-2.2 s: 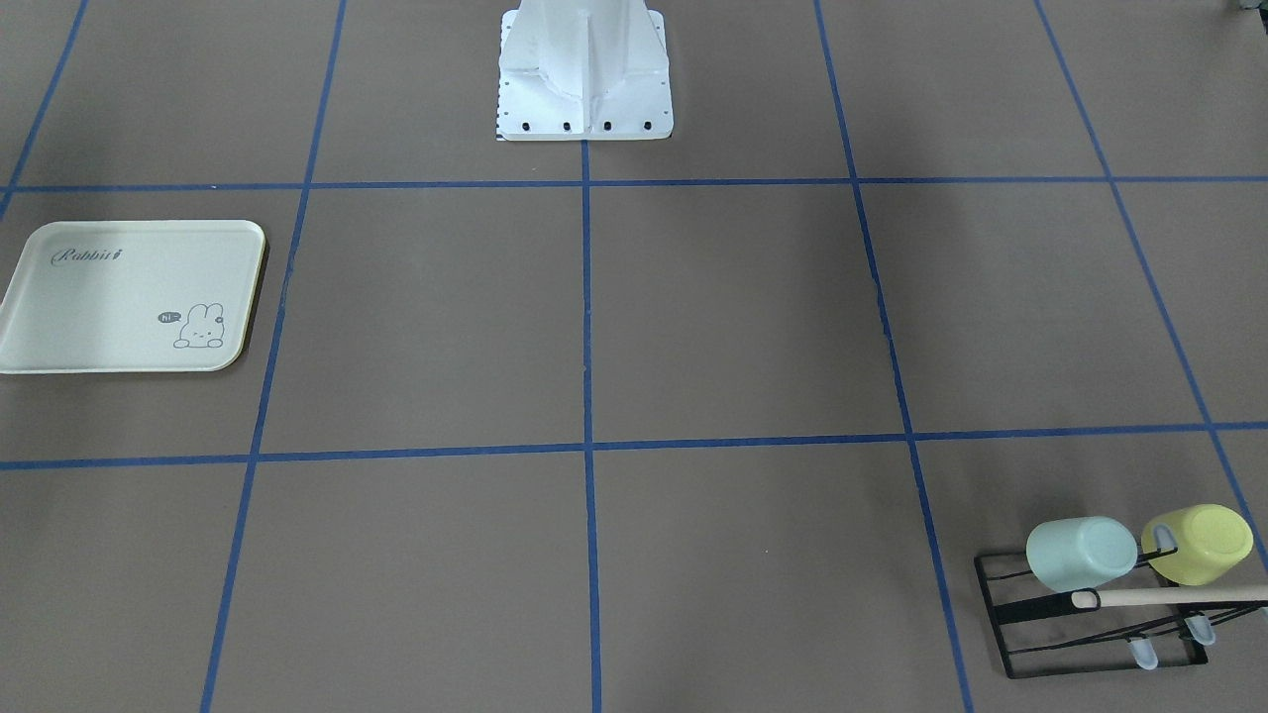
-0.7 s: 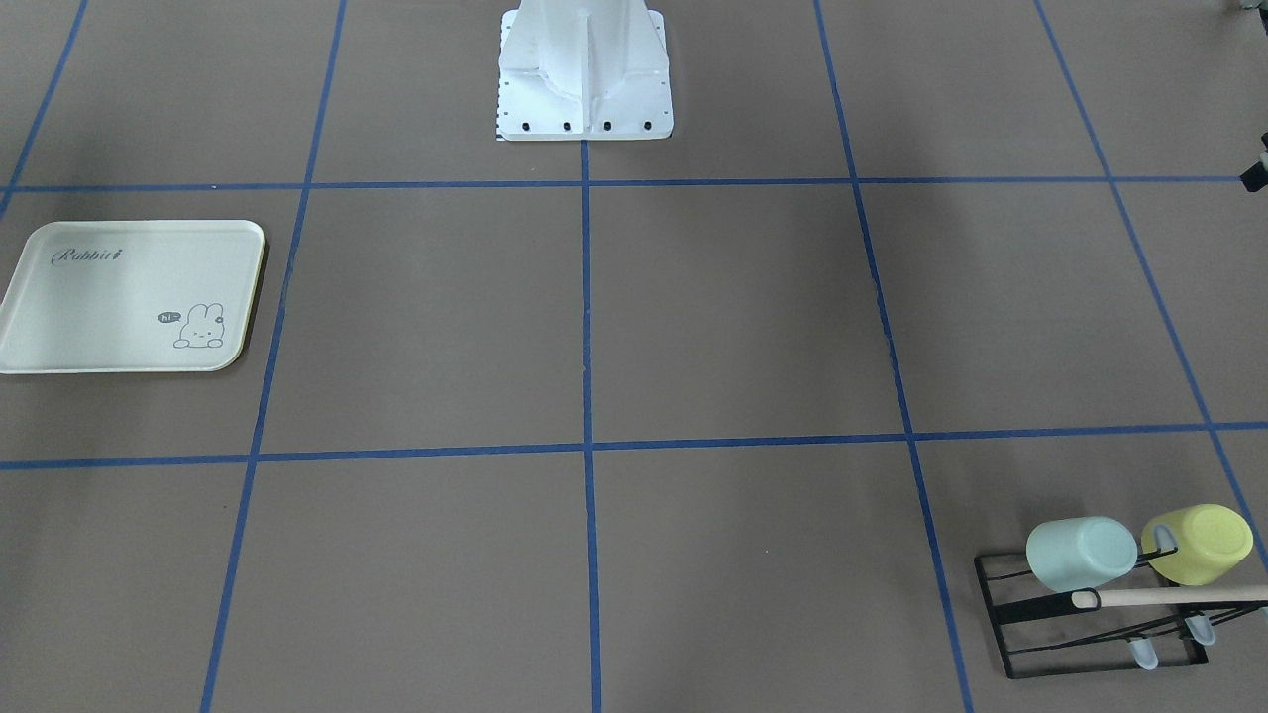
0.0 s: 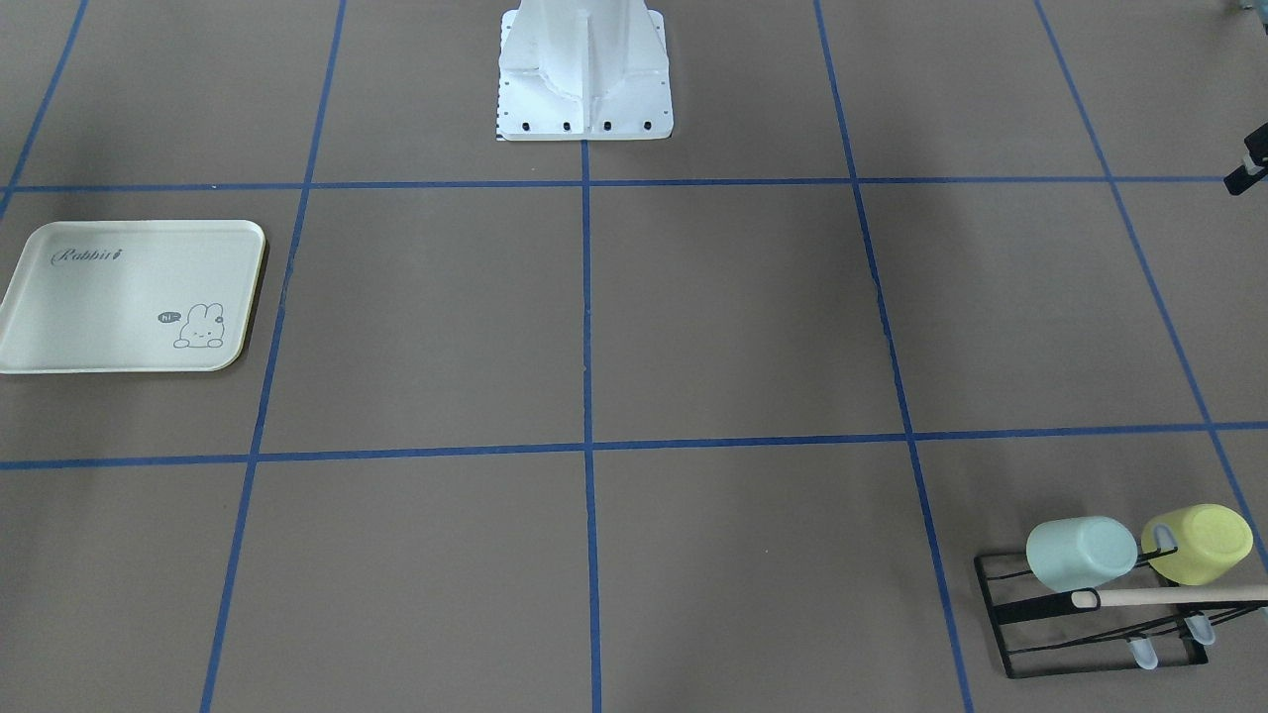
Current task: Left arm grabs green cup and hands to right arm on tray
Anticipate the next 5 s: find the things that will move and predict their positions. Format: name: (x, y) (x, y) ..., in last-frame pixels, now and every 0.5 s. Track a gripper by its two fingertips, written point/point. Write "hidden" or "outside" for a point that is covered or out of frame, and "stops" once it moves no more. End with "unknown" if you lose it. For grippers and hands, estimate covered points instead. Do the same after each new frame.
robot's left gripper: outside/(1231, 189) outside/(1211, 201) (1202, 253)/(1125, 248) (1109, 305)/(1027, 302) (1077, 380)/(990, 380) (1089, 419)/(1001, 417) (1104, 453)/(1019, 456) (1122, 491)/(1041, 501) (1130, 504)/(1051, 518) (1129, 523)/(1049, 538) (1132, 528)/(1052, 543)

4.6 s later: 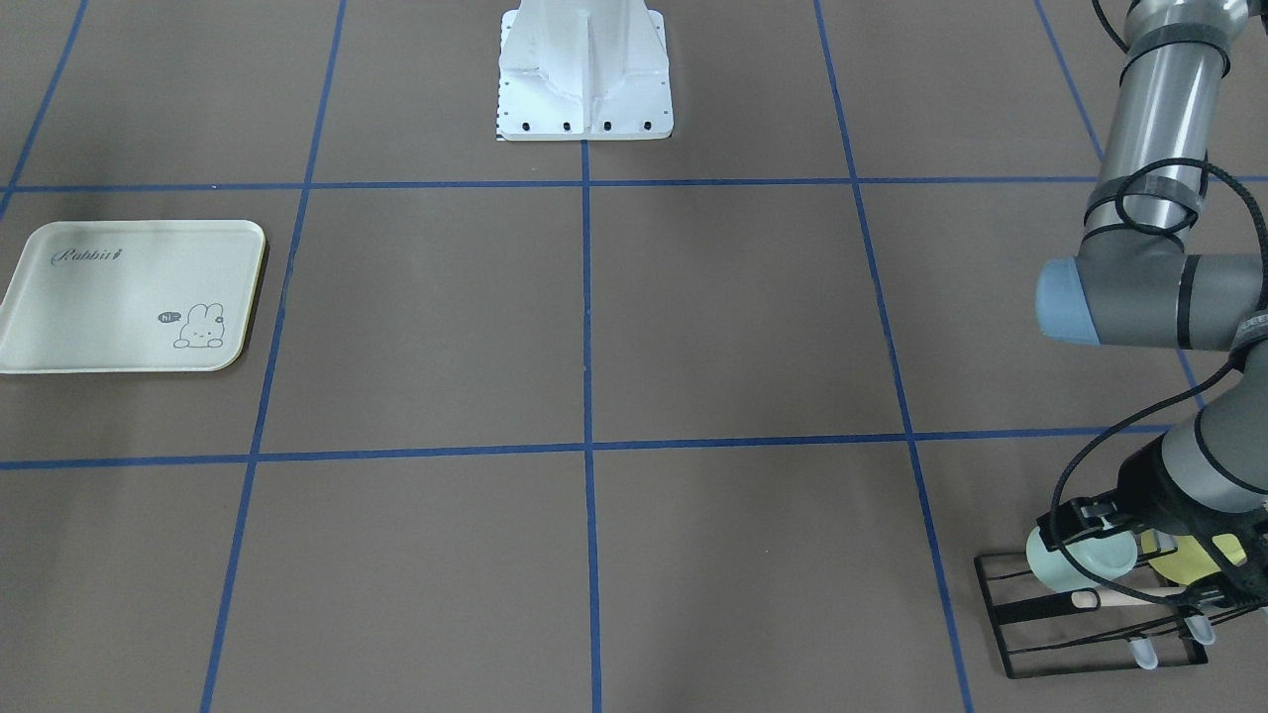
mint green cup: (1082, 553) (1082, 553) (1082, 553) (1082, 553) (1087, 545) (1103, 523) (1118, 501) (1095, 464) (975, 390) (833, 328) (679, 274)
robot's left gripper: (1129, 525)/(1049, 540) (1132, 528)/(1052, 544) (1131, 533)/(1051, 549) (1130, 535)/(1053, 550) (1134, 539)/(1067, 553) (1139, 546)/(1084, 558) (1173, 525)/(1117, 538) (1179, 438)/(1123, 449) (1067, 357)/(1019, 370) (865, 306)/(825, 309) (701, 262)/(667, 254)
robot's right gripper: outside outside outside outside outside outside outside outside outside (98, 324)/(17, 355) (250, 329)/(178, 354)

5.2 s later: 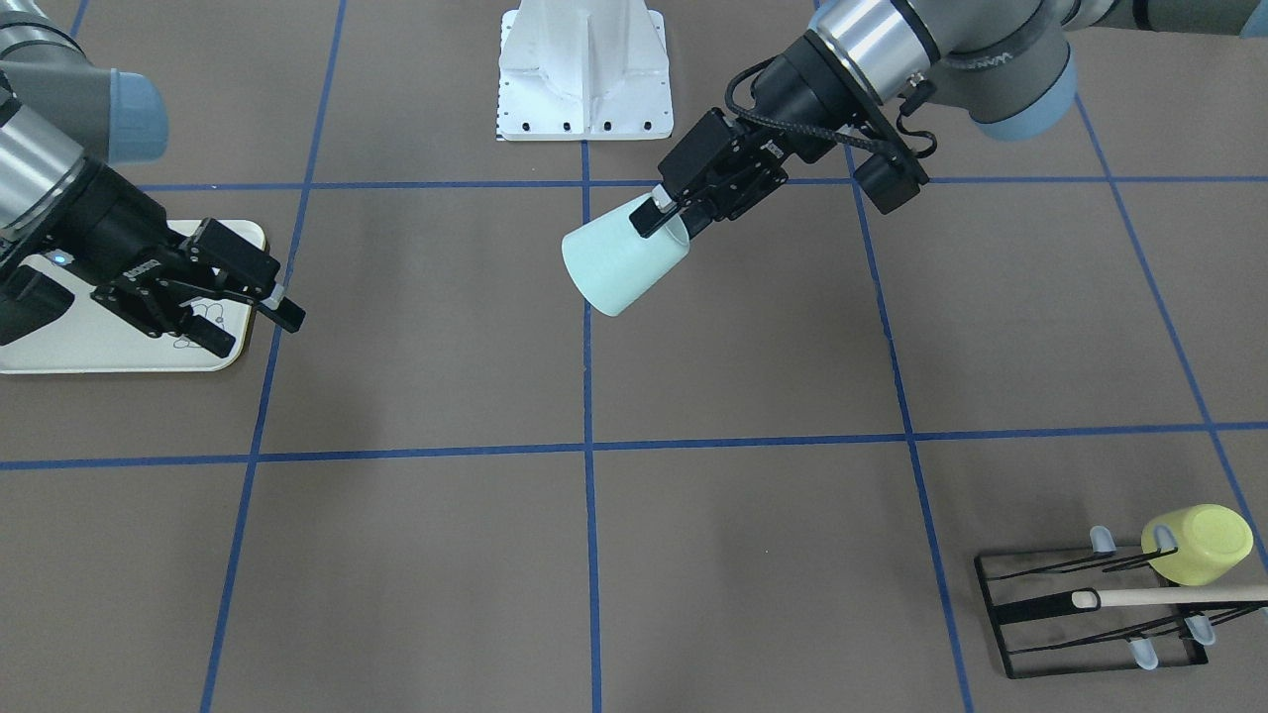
mint green cup: (624, 255) (593, 198) (563, 141) (559, 94) (585, 60) (604, 31) (603, 21) (588, 12) (572, 10) stops
robot's left gripper: (670, 242)/(639, 231) (616, 177)/(599, 160) (599, 126)/(582, 94) (614, 99)/(602, 61) (636, 53)/(639, 18) (636, 37)/(644, 8) (634, 25)/outside (618, 14)/outside (593, 4)/outside (591, 19)/outside (594, 25)/(601, 5)
robot's right gripper: (295, 325)/(230, 349) (388, 266)/(343, 295) (429, 216)/(393, 253) (470, 156)/(441, 201) (505, 78)/(492, 131) (521, 21)/(521, 79) (523, 9)/(530, 70) (523, 9)/(532, 71) (532, 0)/(542, 61) outside/(550, 34) outside/(546, 34)

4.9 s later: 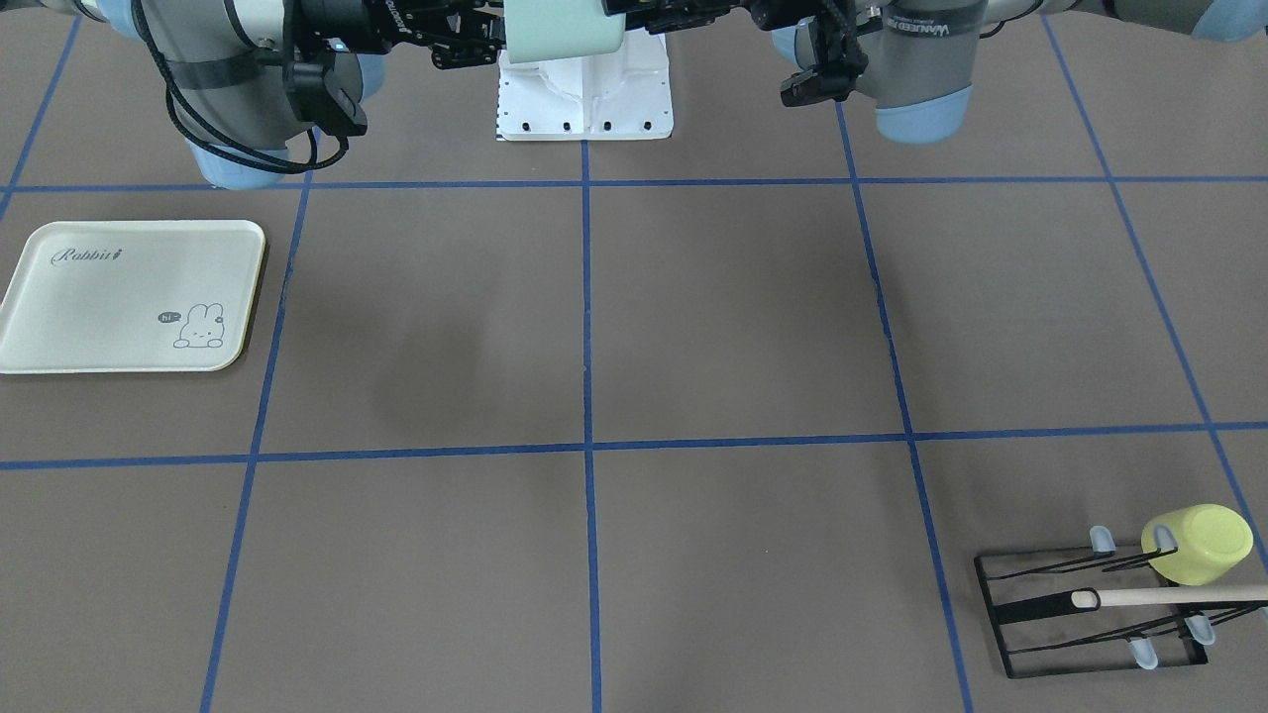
mint green cup: (565, 16) (562, 13) (560, 10) (540, 21) (501, 48) (413, 130) (312, 225) (209, 304) (118, 333) (121, 313) (125, 293)
robot's left gripper: (594, 24)/(600, 3) (594, 28)/(601, 8) (595, 27)/(602, 4) (609, 20)/outside (702, 81)/(707, 29) (840, 188)/(807, 143) (968, 270)/(913, 248) (1088, 294)/(1018, 282) (1149, 292)/(1073, 286) (1150, 273)/(1074, 270) (1149, 264)/(1072, 261)
robot's right gripper: outside/(546, 34) outside/(542, 31) (540, 14)/(540, 18) (534, 17)/(534, 19) (489, 50)/(490, 52) (426, 134)/(426, 136) (303, 231)/(302, 232) (184, 302)/(183, 302) (63, 322)/(61, 323) (62, 284)/(60, 284) (102, 272)/(100, 272)

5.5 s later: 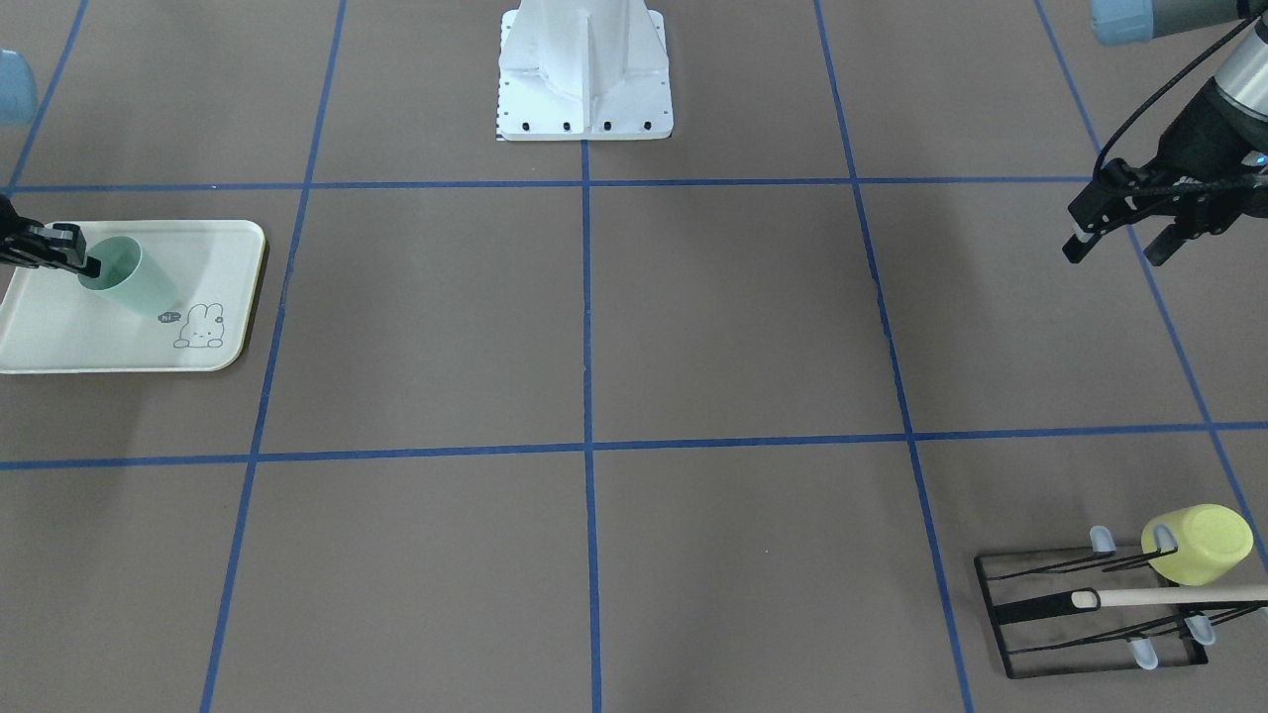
robot's left gripper: (1148, 261)/(1071, 258) (1147, 257)/(1071, 253) (1147, 254)/(1070, 250) (1147, 253)/(1070, 249) (1154, 241)/(1078, 236) (1226, 218)/(1146, 209) outside/(1258, 203) outside outside outside/(1265, 165) outside/(1260, 155)
robot's right gripper: (95, 270)/(93, 270) (76, 269)/(74, 270) (73, 272)/(70, 272) (73, 271)/(25, 275) (10, 265)/outside outside outside outside outside outside outside

